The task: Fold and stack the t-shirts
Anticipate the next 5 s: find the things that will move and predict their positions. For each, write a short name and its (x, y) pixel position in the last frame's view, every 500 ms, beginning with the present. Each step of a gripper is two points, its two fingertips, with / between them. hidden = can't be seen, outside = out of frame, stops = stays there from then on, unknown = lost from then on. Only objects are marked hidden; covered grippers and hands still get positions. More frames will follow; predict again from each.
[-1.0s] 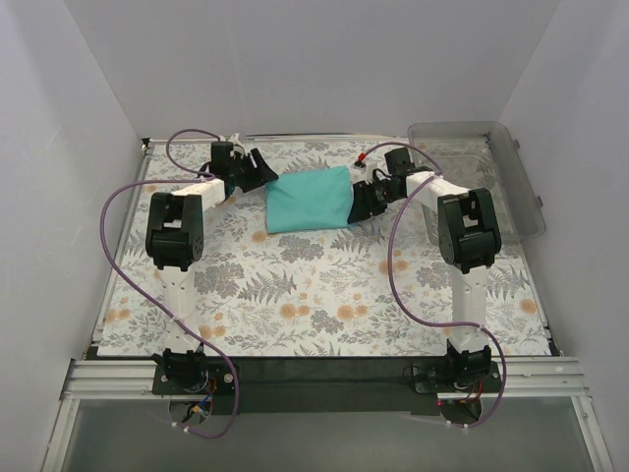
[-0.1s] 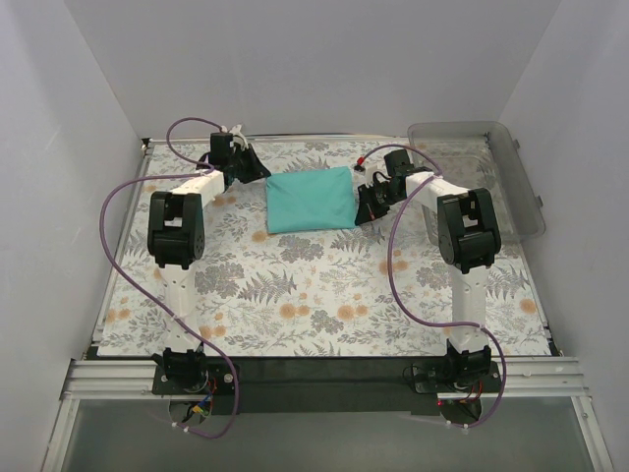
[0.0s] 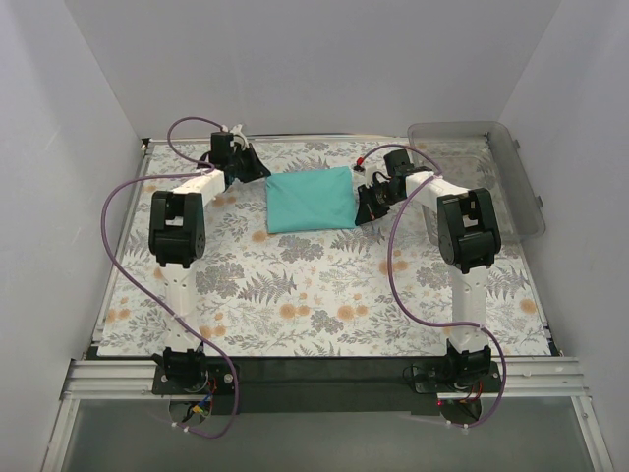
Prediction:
folded teal t-shirt: (311, 200) (313, 200) (313, 200) (313, 200) (313, 200) (315, 200) (279, 202) (224, 192) (201, 188) stops
robot's left gripper: (268, 174)/(270, 173) (264, 177)/(274, 174) (235, 172)/(254, 164) (256, 215)/(271, 204) (268, 223)/(285, 213) (282, 222)/(285, 221) (242, 218)/(244, 217) (188, 217)/(191, 215) (161, 204)/(165, 203) (145, 201)/(169, 189) (163, 176)/(186, 158)
robot's right gripper: (356, 223)/(357, 223) (357, 224)/(359, 223) (358, 221)/(369, 213) (368, 222)/(379, 207) (388, 233)/(398, 218) (392, 232)/(401, 218) (397, 231)/(407, 218) stops

